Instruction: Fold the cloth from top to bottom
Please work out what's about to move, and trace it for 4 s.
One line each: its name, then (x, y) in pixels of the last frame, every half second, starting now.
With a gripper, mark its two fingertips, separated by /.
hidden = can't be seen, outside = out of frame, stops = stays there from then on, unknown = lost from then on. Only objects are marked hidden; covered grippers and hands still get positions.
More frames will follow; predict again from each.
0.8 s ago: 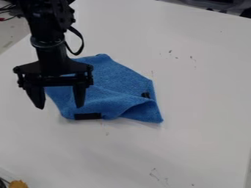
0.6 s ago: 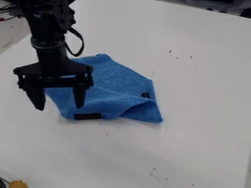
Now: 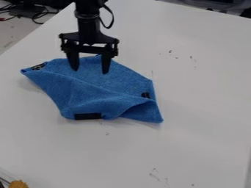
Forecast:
blue cloth: (96, 88) (96, 88) (96, 88) (95, 88) (95, 89) (92, 86) (85, 100) (73, 135) (73, 140)
black robot gripper: (75, 71)/(105, 74) (90, 49)/(113, 53) (90, 53)/(108, 57) (90, 57)/(102, 60) (89, 61)/(97, 63) (81, 41)/(87, 43) (68, 64)/(75, 65) (52, 136)/(66, 133) (45, 146)/(76, 140)

